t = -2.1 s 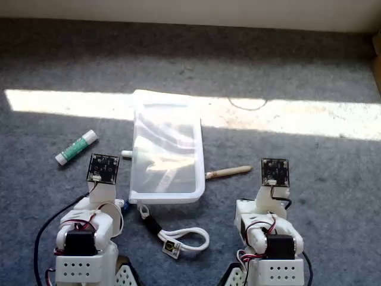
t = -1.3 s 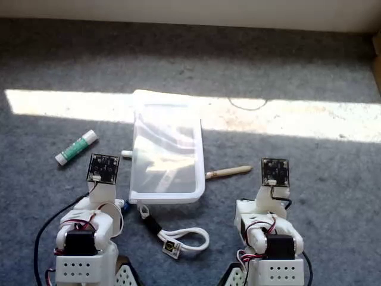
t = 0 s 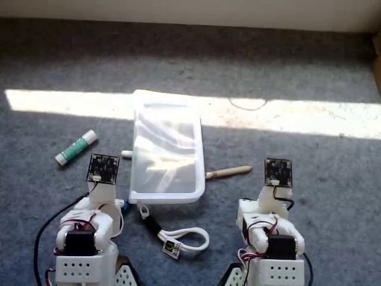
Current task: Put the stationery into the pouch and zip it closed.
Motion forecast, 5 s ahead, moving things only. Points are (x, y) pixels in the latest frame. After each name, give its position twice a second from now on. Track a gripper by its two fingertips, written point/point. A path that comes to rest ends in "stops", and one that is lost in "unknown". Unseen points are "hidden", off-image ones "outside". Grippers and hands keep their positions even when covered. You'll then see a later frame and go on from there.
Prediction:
translucent zipper pouch: (167, 148) (167, 148) (167, 148) (167, 148) (167, 148) (167, 148) (167, 148) (167, 148) (170, 148) (175, 148) (177, 148)
right gripper: (260, 198)/(266, 198) (255, 178)/(260, 177) (235, 173)/(242, 173) (209, 203)/(219, 196) (184, 232)/(197, 219) (170, 246)/(183, 228) (171, 241)/(177, 234) (176, 240)/(182, 234) (196, 227)/(201, 222) (211, 218)/(217, 214) (214, 215)/(220, 212)

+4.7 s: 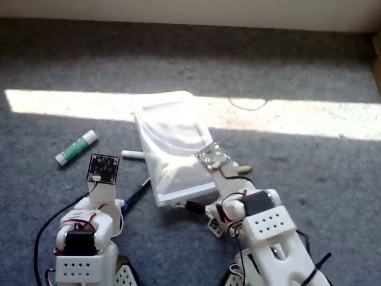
translucent zipper pouch: (177, 148) (177, 148) (177, 148) (177, 144) (174, 141) (174, 141) (174, 141) (174, 141) (174, 141) (173, 137) (172, 132)
right gripper: (217, 214)/(223, 210) (212, 216)/(218, 213) (195, 217)/(202, 212) (188, 217)/(201, 204) (186, 216)/(200, 201) (185, 219)/(198, 203) (186, 217)/(196, 206) (187, 215)/(195, 207) (188, 213)/(194, 207) (183, 203)/(188, 198) (176, 191)/(181, 186)

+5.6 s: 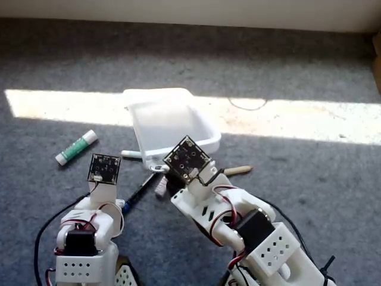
translucent zipper pouch: (171, 126) (173, 127) (173, 127) (173, 127) (172, 125) (169, 122) (165, 124) (162, 125) (161, 126) (166, 126) (168, 127)
left gripper: (107, 192)/(113, 192) (90, 171)/(102, 171) (98, 162)/(129, 168) (112, 159)/(154, 172) (116, 154)/(155, 164) (120, 153)/(140, 156) (119, 153)/(127, 155) (116, 153)/(122, 154) (113, 153)/(118, 154) (109, 152)/(129, 154) (107, 152)/(136, 155)
right gripper: (167, 176)/(173, 172) (171, 173)/(176, 168) (173, 171)/(178, 166) (173, 171)/(178, 166) (173, 171)/(178, 166) (172, 171)/(178, 167) (181, 171)/(187, 166) (195, 169)/(201, 165) (209, 167)/(216, 164) (214, 165)/(221, 161) (212, 166)/(221, 161)

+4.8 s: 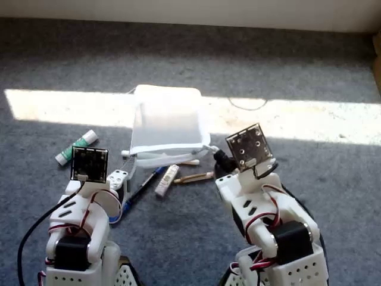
translucent zipper pouch: (169, 126) (166, 129) (171, 131) (169, 133) (151, 137) (118, 137) (84, 137) (51, 147) (13, 159) (3, 167) (4, 167)
left gripper: (107, 152)/(135, 155) (108, 152)/(136, 155) (114, 153)/(140, 157) (120, 150)/(137, 155) (107, 146)/(113, 151) (77, 149)/(83, 152) (46, 152)/(52, 153) (24, 151)/(30, 151) outside outside outside
right gripper: (217, 163)/(224, 160) (204, 169)/(215, 163) (206, 172)/(229, 164) (207, 173)/(229, 165) (208, 174)/(230, 166) (210, 173)/(229, 164) (211, 172)/(229, 163) (204, 164)/(221, 155) (181, 155)/(198, 148) (144, 146)/(172, 143) (91, 145)/(122, 146)

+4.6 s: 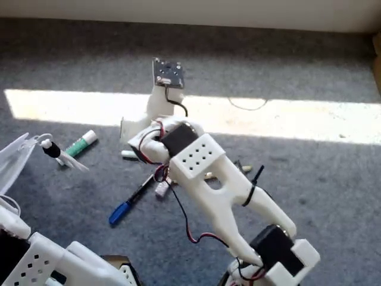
translucent zipper pouch: (3, 167) (4, 167) (6, 169) (6, 169) (7, 170) (7, 170) (7, 171) (8, 171) (9, 172) (10, 171) (13, 173)
green and white glue stick: (77, 148) (77, 148) (77, 148) (77, 148) (78, 150) (77, 150) (79, 152) (85, 160) (88, 165) hidden hidden
right gripper: (134, 143)/(164, 142) (80, 146)/(111, 147) (74, 150)/(100, 153) (77, 155)/(101, 157) (80, 153)/(103, 155) (75, 139)/(105, 139) (71, 150)/(101, 148) (81, 163)/(101, 162) (89, 166)/(101, 161) (96, 182)/(104, 174) (101, 188)/(109, 179)

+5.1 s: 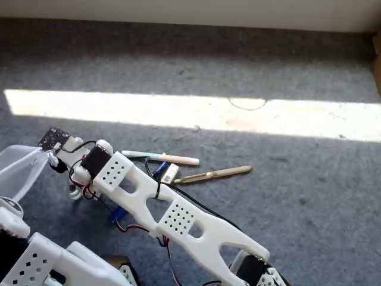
translucent zipper pouch: (13, 174) (12, 171) (17, 166) (21, 162) (37, 152) (72, 135) (108, 123) (120, 126) (132, 129) (134, 131) (132, 132)
green and white glue stick: hidden hidden hidden (139, 104) (154, 88) (195, 93) (241, 132) (252, 157) (263, 182) (265, 190) (264, 194)
left gripper: outside outside outside outside (5, 169)/(10, 166) (32, 148)/(38, 146) (63, 132)/(70, 132) (70, 129)/(77, 129) (78, 126)/(85, 126) (78, 127)/(85, 127) (77, 130)/(84, 130)
right gripper: (102, 189)/(110, 180) (106, 180)/(113, 171) (115, 166)/(123, 157) (133, 132)/(142, 124) (155, 97)/(165, 90) (194, 100)/(206, 96) (241, 138)/(253, 134) (250, 163)/(262, 159) (259, 187)/(271, 184) (258, 190)/(273, 187) (254, 186)/(273, 183)

